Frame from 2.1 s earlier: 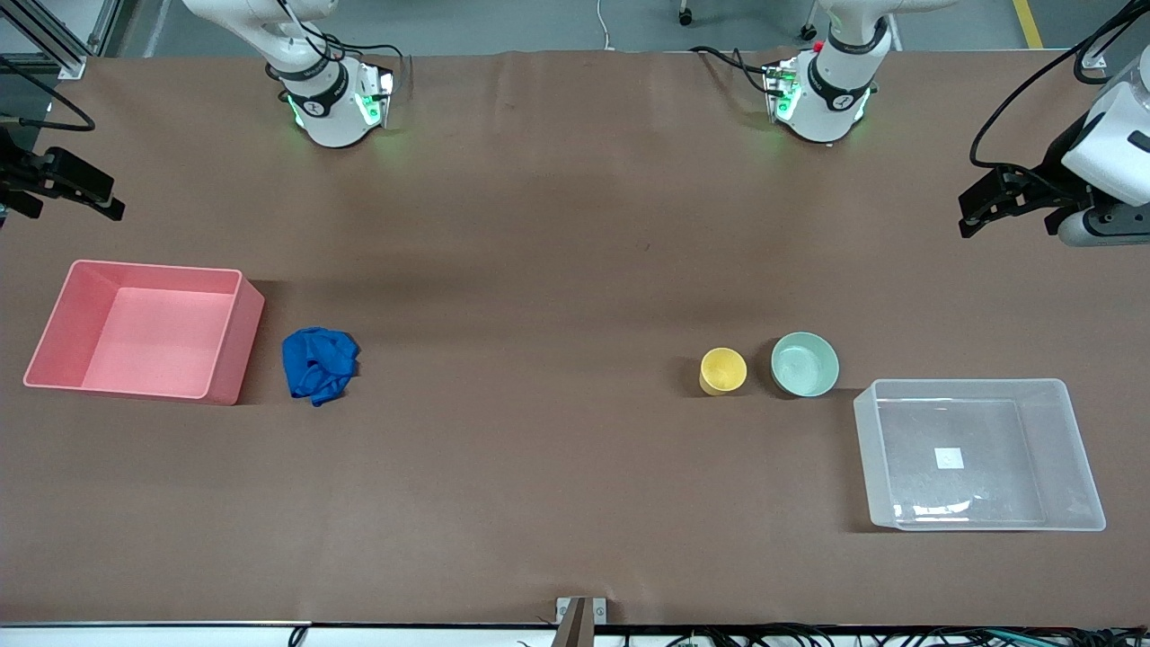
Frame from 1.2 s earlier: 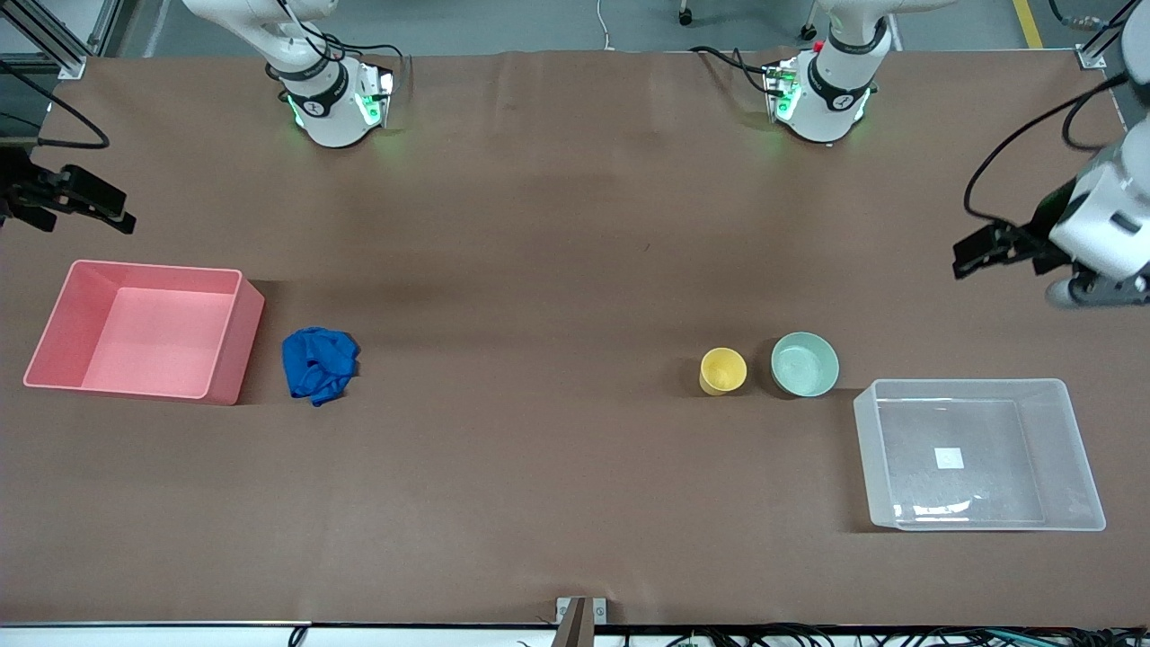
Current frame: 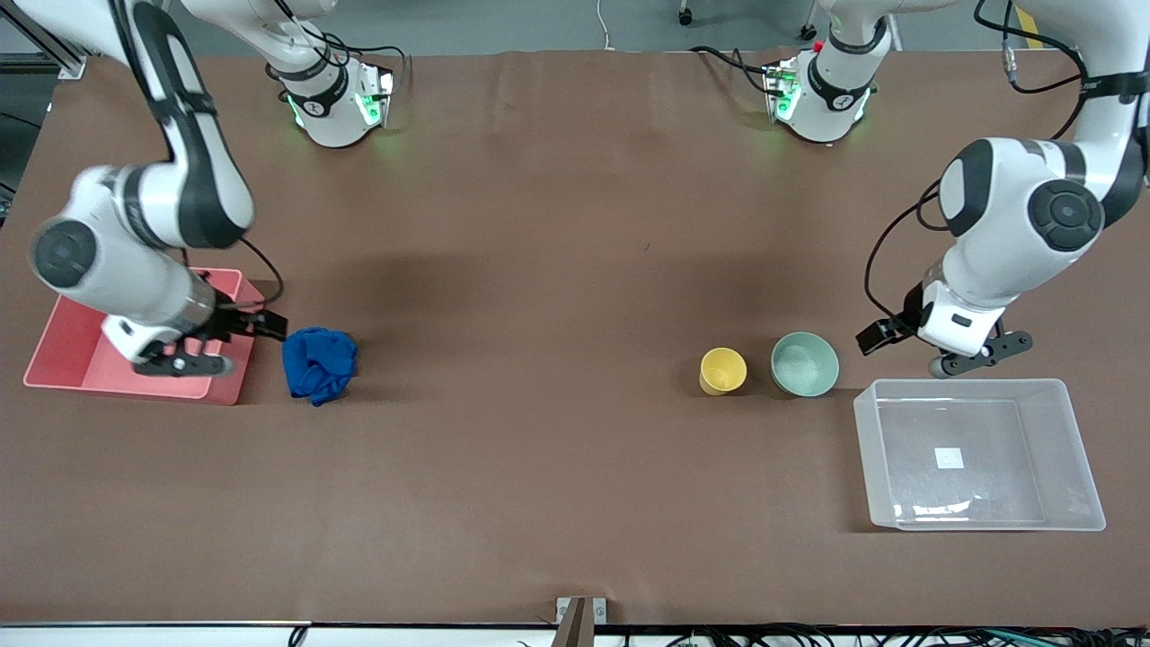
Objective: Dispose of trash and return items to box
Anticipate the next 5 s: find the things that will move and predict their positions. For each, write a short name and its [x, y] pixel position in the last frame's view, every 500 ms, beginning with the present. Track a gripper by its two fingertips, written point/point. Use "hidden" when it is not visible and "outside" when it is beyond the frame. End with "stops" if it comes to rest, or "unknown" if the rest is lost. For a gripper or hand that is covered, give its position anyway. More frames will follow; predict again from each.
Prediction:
crumpled blue cloth: [320, 363] [320, 363] [310, 359] [299, 354] [259, 340] [195, 317] [139, 299] [145, 318] [160, 331] [172, 345] [172, 345]
mint green bowl: [805, 365] [805, 365] [803, 368] [801, 372] [834, 392] [896, 424] [949, 453] [932, 453] stops
robot's left gripper: [865, 350]/[914, 333] [840, 359]/[884, 341] [814, 366]/[851, 350] [811, 364]/[826, 358] [845, 385]/[846, 385] [943, 427]/[944, 427] [980, 454]/[981, 453] [962, 452]/[971, 451] [963, 462]/[1009, 457] [914, 430]/[966, 418] [794, 402]/[844, 382]
robot's right gripper: [229, 336]/[281, 336] [283, 365]/[329, 362] [304, 368]/[339, 366] [314, 365]/[324, 364] [229, 340]/[240, 340] [139, 299]/[150, 300] [145, 306]/[155, 307] [147, 324]/[157, 325] [143, 333]/[166, 336] [67, 326]/[121, 328] [19, 275]/[87, 271]

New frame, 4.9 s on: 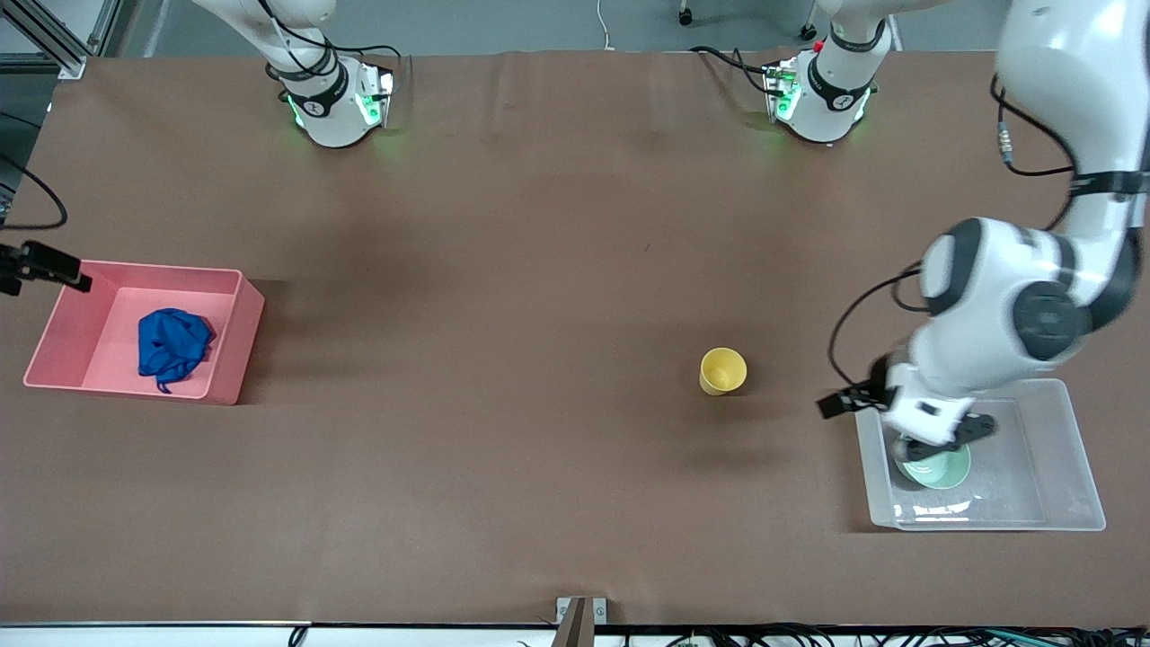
yellow cup: [722, 370] [722, 370] [722, 370] [725, 372] [766, 402] [870, 426] [934, 439] [962, 443] [974, 446] [952, 448] [947, 451]
robot's left gripper: [826, 411]/[876, 393] [737, 377]/[782, 353] [721, 363]/[755, 345] [735, 362]/[738, 360] [776, 396]/[777, 395] [887, 428]/[889, 427] [989, 431]/[991, 431] [1015, 440]/[1017, 440] [994, 451]/[996, 451] [971, 451]/[975, 451] [964, 458]/[1007, 461]
robot's right gripper: [21, 289]/[87, 286] [29, 219]/[100, 218] [53, 189]/[128, 186] [63, 210]/[140, 207] [69, 228]/[145, 225] stops

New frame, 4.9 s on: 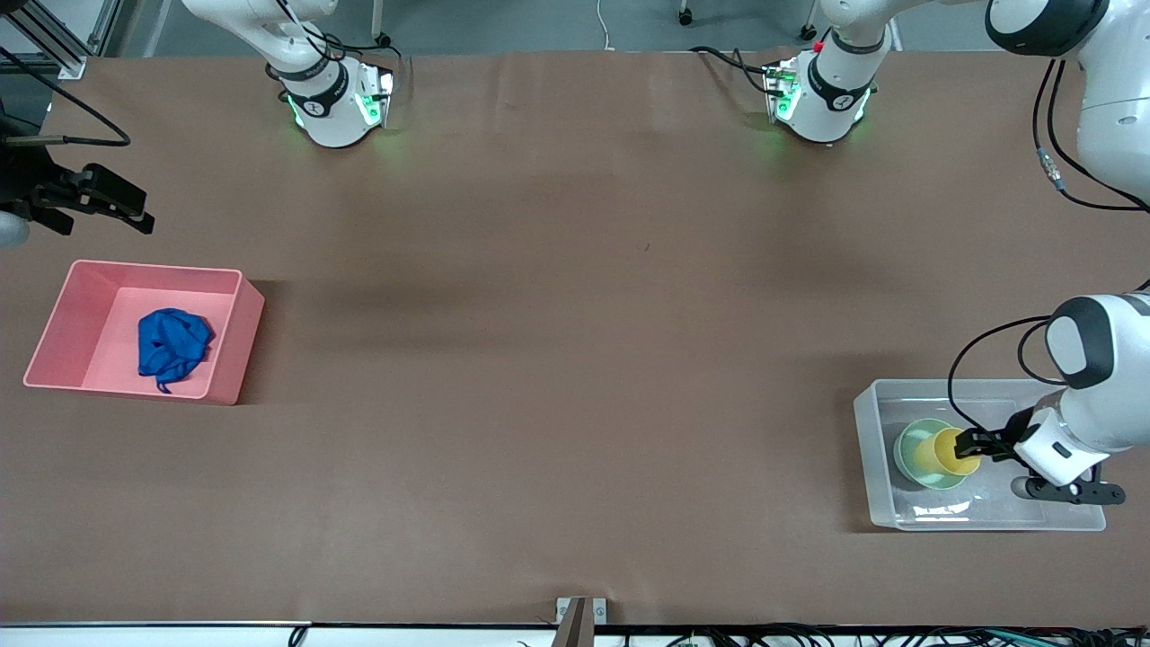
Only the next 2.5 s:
robot's left gripper: [960, 454]/[991, 456] [979, 454]/[1040, 451] [974, 396]/[1044, 391] [999, 337]/[1074, 332] [995, 302]/[1076, 295] [998, 286]/[1076, 281]

